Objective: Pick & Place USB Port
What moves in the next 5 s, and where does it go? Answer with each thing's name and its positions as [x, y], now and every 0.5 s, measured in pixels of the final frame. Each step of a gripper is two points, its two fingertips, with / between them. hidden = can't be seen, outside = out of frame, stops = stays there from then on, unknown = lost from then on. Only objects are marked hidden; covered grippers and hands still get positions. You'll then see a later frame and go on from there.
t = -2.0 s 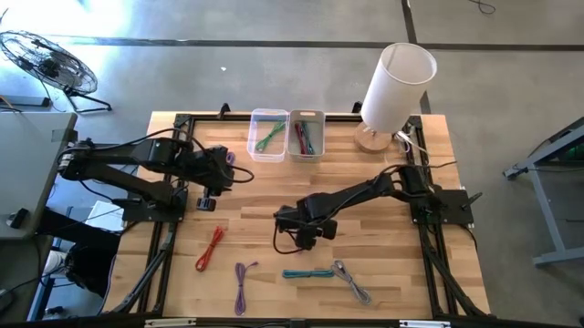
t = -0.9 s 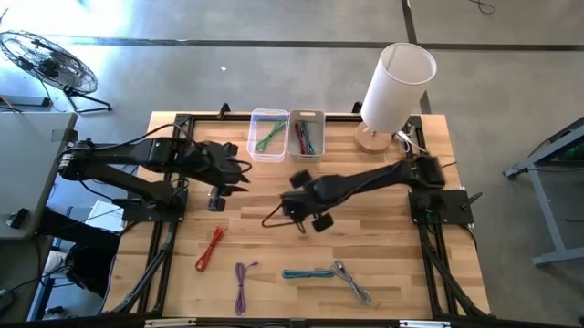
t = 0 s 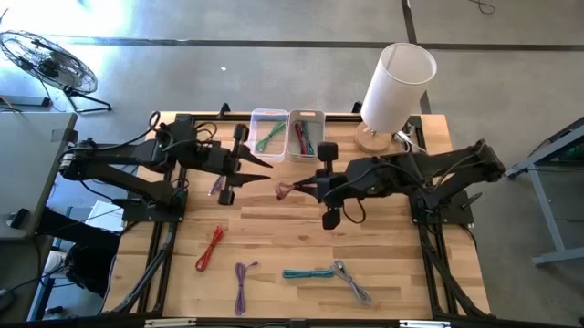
pink coiled cable: [286, 190] [282, 185] [279, 181] [275, 178] [270, 175] [262, 149] [259, 117] [262, 119] [266, 128] [269, 135] [266, 134]
robot's left gripper: [273, 169]/[271, 178] [283, 178]/[280, 189] [285, 172]/[279, 190] [290, 174]/[285, 192] [290, 180]/[290, 181] [276, 151]/[276, 152] [268, 116]/[268, 116] [273, 123]/[273, 123] [274, 124]/[276, 127] [271, 127]/[273, 131] [267, 126]/[269, 129]
robot's right gripper: [294, 187]/[294, 186] [293, 185]/[293, 184] [291, 178]/[291, 177] [281, 176]/[281, 175] [280, 176]/[280, 174] [290, 164]/[293, 150] [297, 176]/[299, 163] [303, 183]/[304, 173] stops

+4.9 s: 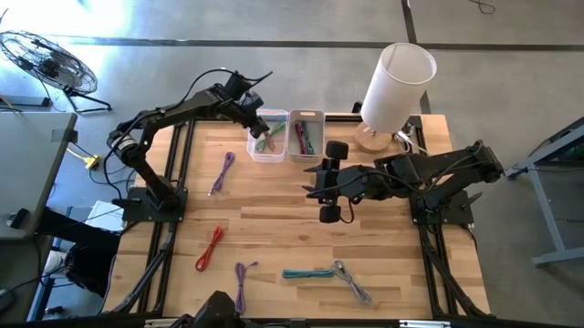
pink coiled cable: [266, 134] [266, 132] [266, 133] [274, 128] stops
robot's left gripper: [267, 127]/[269, 130] [266, 125]/[269, 128] [266, 121]/[271, 129] [273, 108]/[279, 117] [281, 119]/[275, 129] [252, 148]/[245, 159] [200, 150]/[206, 164] [204, 152]/[213, 164] [209, 157]/[216, 170] [209, 175]/[216, 187] [220, 167]/[227, 179]

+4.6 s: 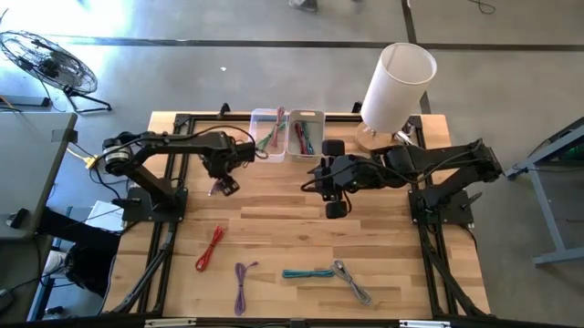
purple coiled cable: [223, 173] [224, 175] [226, 176] [227, 178] [233, 163] [244, 139] [254, 131] [260, 139] [265, 145] stops
robot's left gripper: [214, 174]/[221, 185] [222, 166]/[229, 178] [217, 169]/[226, 179] [221, 181]/[222, 182] [226, 178]/[226, 178] [245, 131]/[245, 132] [258, 131]/[260, 133] [264, 128]/[268, 130] [272, 135]/[275, 140] [277, 182]/[274, 185] [252, 223]/[244, 231]
robot's right gripper: [309, 187]/[308, 174] [311, 189]/[310, 176] [314, 191]/[312, 178] [315, 191]/[314, 178] [317, 191]/[316, 179] [317, 190]/[316, 178] [320, 193]/[319, 180] [324, 193]/[323, 180] [326, 190]/[325, 178] [346, 185]/[345, 173] [351, 196]/[350, 183]

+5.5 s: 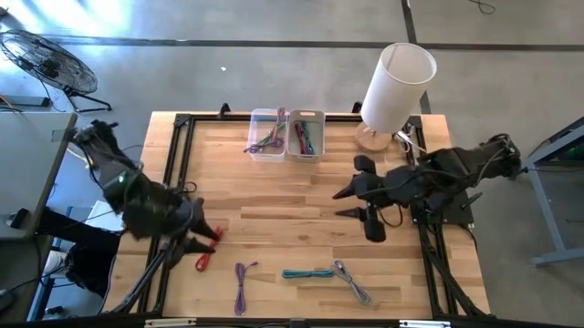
gray coiled cable: [351, 282] [351, 282] [351, 282] [351, 282] [351, 282] [351, 282] [355, 280] [351, 276] [336, 226] [321, 176] [306, 127]
robot's left gripper: [220, 240]/[217, 252] [219, 265]/[216, 278] [226, 250]/[224, 264] [226, 249]/[224, 262] [225, 246]/[223, 258] [225, 246]/[223, 259] [225, 245]/[223, 258] [225, 245]/[223, 258] [226, 231]/[226, 244] [225, 222]/[227, 234] [225, 222]/[226, 234]
robot's right gripper: [335, 214]/[334, 200] [323, 266]/[321, 251] [319, 295]/[316, 282] [345, 273]/[348, 265] [348, 284]/[353, 273] [347, 296]/[354, 285] [352, 287]/[358, 277] [350, 279]/[350, 279] [316, 229]/[316, 229] [297, 142]/[297, 142] [307, 132]/[307, 132]

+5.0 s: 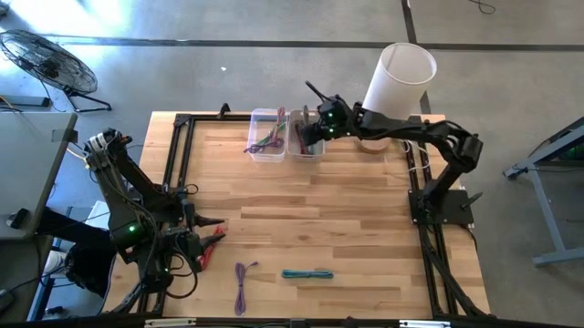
red coiled cable: [210, 249] [210, 249] [210, 249] [210, 249] [210, 249] [210, 249] hidden hidden hidden [211, 252] [224, 238]
robot's left gripper: [225, 222]/[226, 234] [224, 219]/[225, 231] [221, 229]/[219, 241] [196, 231]/[196, 243] [195, 243]/[201, 252] [206, 241]/[212, 249] [207, 244]/[213, 253] [207, 242]/[213, 251] [209, 248]/[215, 256] [211, 248]/[211, 249] [226, 242]/[226, 243]
robot's right gripper: [307, 132]/[307, 132] [305, 133]/[310, 131] [286, 153]/[284, 147] [302, 217]/[299, 208] [310, 232]/[306, 222] [322, 248]/[315, 238] [330, 253]/[323, 244] [329, 253]/[323, 244] [327, 256]/[320, 247] [331, 263]/[323, 254] [358, 238]/[352, 229]

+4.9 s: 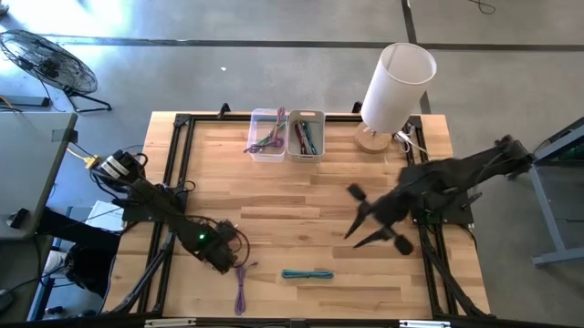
red coiled cable: [220, 248] [239, 201] [254, 149] [260, 124] [268, 129] [277, 133] stops
robot's left gripper: [220, 246]/[220, 247] [247, 208]/[248, 209] [254, 154]/[254, 154] [262, 125]/[263, 125] [270, 131]/[271, 131] [269, 132]/[274, 133] [285, 113]/[288, 116] [301, 143]/[295, 154] [301, 205]/[300, 219] [274, 257]/[271, 272] [255, 262]/[252, 276]
robot's right gripper: [351, 248]/[343, 239] [381, 210]/[377, 202] [373, 192]/[372, 185] [374, 182]/[374, 175] [375, 179]/[375, 172] [376, 181]/[376, 173] [376, 186]/[375, 179] [373, 197]/[371, 190] [370, 238]/[366, 232] [362, 248]/[359, 242] [333, 281]/[330, 272]

